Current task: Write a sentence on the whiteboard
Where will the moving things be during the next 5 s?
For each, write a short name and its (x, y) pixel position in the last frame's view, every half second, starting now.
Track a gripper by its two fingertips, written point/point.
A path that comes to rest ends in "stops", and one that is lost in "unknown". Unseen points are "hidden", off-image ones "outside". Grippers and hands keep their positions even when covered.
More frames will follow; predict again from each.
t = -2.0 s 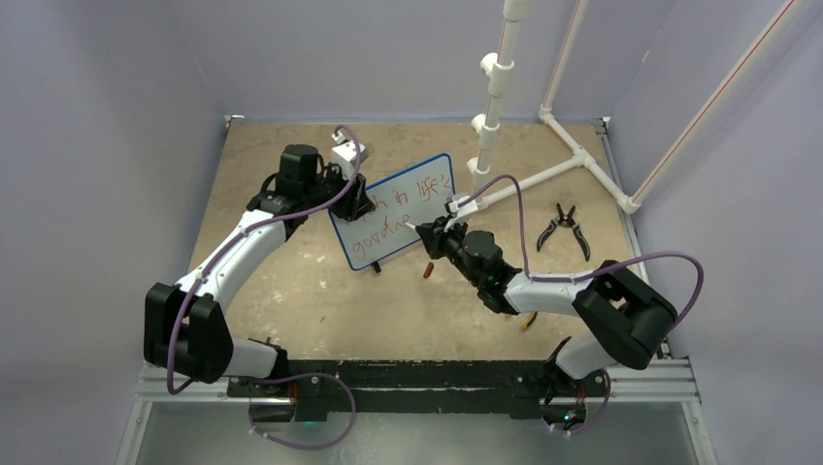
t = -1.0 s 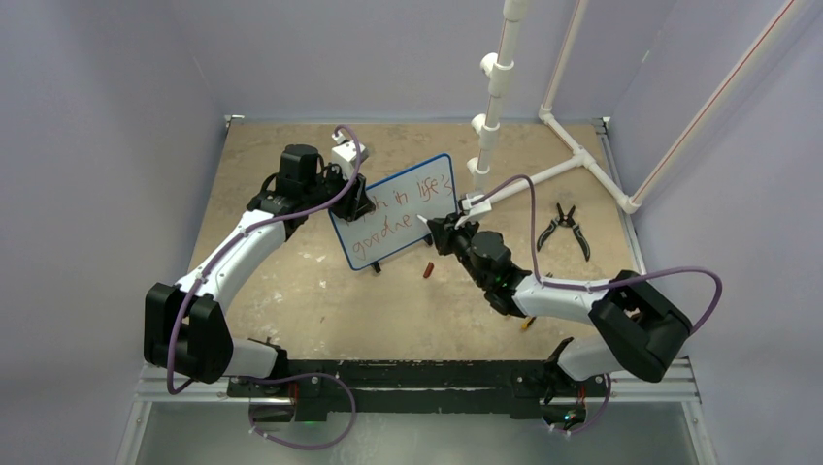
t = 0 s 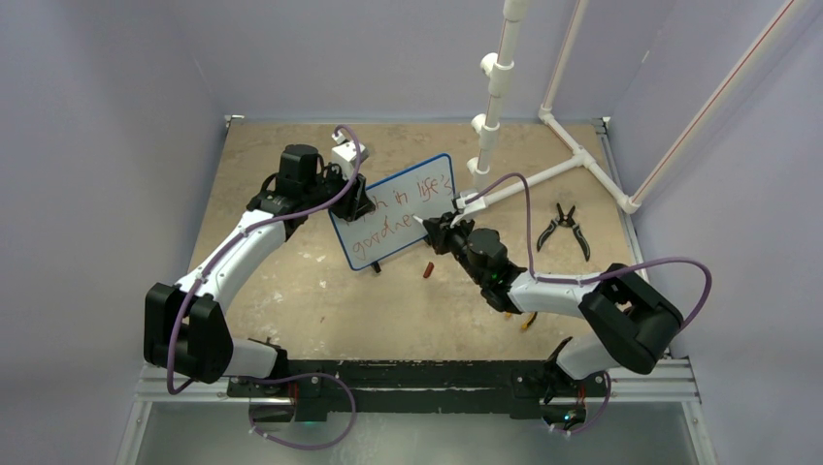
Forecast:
robot's right gripper: (426, 219)/(428, 219) (430, 222)/(432, 221) (428, 226)/(430, 226) (433, 219)/(435, 219) (435, 211)/(437, 211) (433, 213)/(435, 213) (435, 219)/(437, 218) stops

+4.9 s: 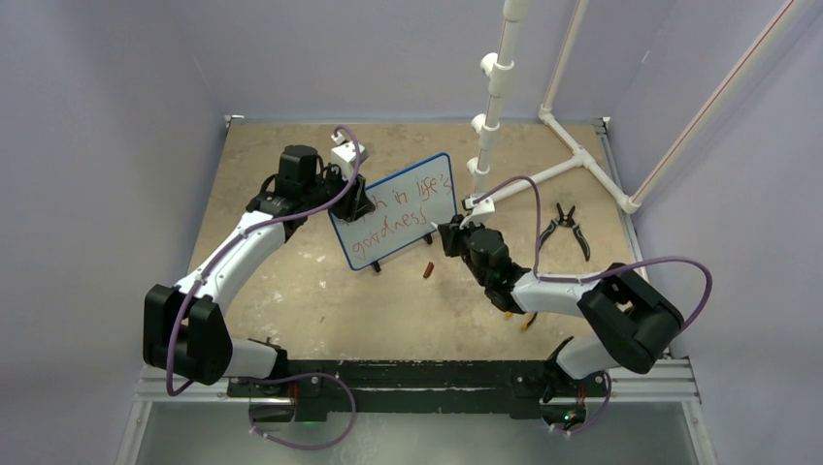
white marker pen: (447, 232) (446, 231) (447, 232) (463, 232) (482, 232) (489, 233) (495, 234) (494, 232) (491, 229) (484, 227) (476, 226)
red marker cap: (428, 270) (428, 270) (428, 270) (428, 270) (428, 270) (428, 270) (428, 270) hidden hidden hidden (410, 274)
robot's left gripper: (365, 198)/(375, 206) (365, 198)/(375, 206) (365, 198)/(375, 206) (357, 188)/(375, 203) (373, 163)/(394, 177) (425, 237)/(442, 245) (426, 258)/(438, 263) (428, 262)/(435, 264) (418, 262)/(420, 262) (400, 250)/(422, 251) (422, 216)/(439, 223)
robot's right gripper: (440, 224)/(442, 224) (439, 223)/(442, 222) (439, 222)/(442, 222) (460, 221)/(462, 221) (474, 223)/(477, 222) (490, 221)/(492, 221) (492, 223)/(495, 224) (494, 223)/(496, 223) (490, 221)/(493, 221) (471, 221)/(473, 221) (474, 216)/(475, 215)

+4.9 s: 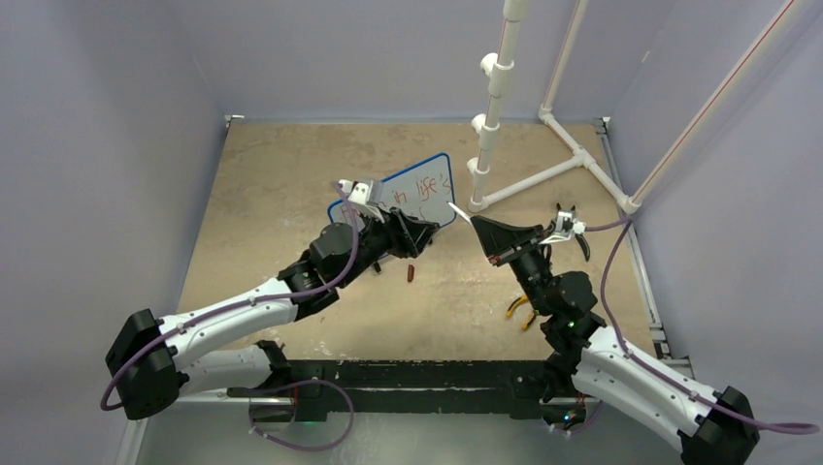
white marker pen: (477, 226) (472, 222) (471, 222) (464, 218) (450, 212) (428, 225) (424, 239) (437, 230) (460, 234) stops
robot's left gripper: (420, 217)/(438, 223) (441, 207)/(452, 217) (450, 207)/(455, 212) (455, 207)/(456, 208) (433, 195)/(434, 195) (422, 214)/(424, 215) (418, 229)/(419, 230) (406, 223)/(422, 233) (406, 267)/(425, 272) (408, 268)/(422, 271) (410, 267)/(416, 268)
robot's right gripper: (474, 216)/(475, 216) (471, 215)/(471, 214) (470, 215)/(470, 214) (469, 216)/(469, 215) (458, 223)/(472, 214) (429, 231)/(449, 212) (416, 260)/(421, 251) (432, 237)/(432, 237) (456, 238)/(456, 238) (465, 235)/(465, 235) (464, 235)/(464, 235)

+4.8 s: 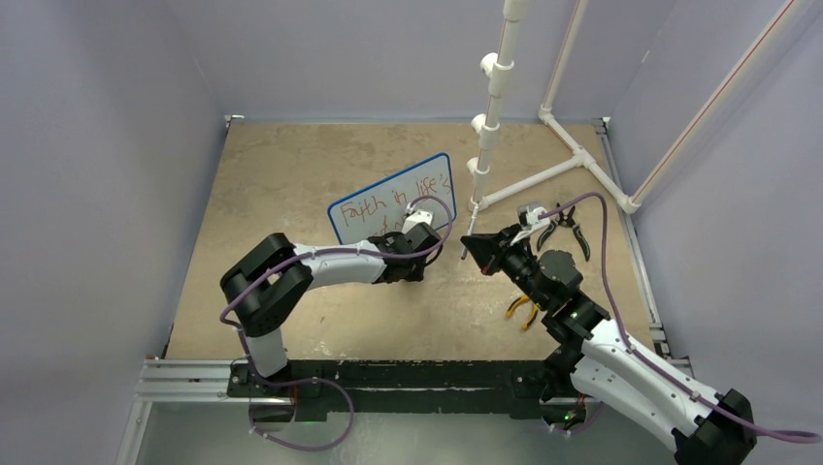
white marker pen: (469, 232) (458, 244) (446, 255) (435, 266) (430, 263) (429, 261) (428, 263) (428, 265) (428, 263) stops
robot's left gripper: (408, 266)/(417, 269) (411, 267)/(414, 267) (427, 212)/(429, 212) (421, 216)/(423, 216) (423, 214)/(425, 214) (423, 213)/(425, 213) (421, 216)/(423, 216) (420, 215)/(422, 215) (421, 216)/(423, 216) (422, 217)/(424, 217) (418, 223)/(420, 223)
robot's right gripper: (464, 235)/(465, 235) (462, 239)/(463, 238) (446, 264)/(446, 264) (432, 273)/(432, 273) (427, 271)/(427, 271) (425, 269)/(426, 268) (426, 269)/(426, 269) (425, 272)/(425, 272) (425, 269)/(426, 269) stops

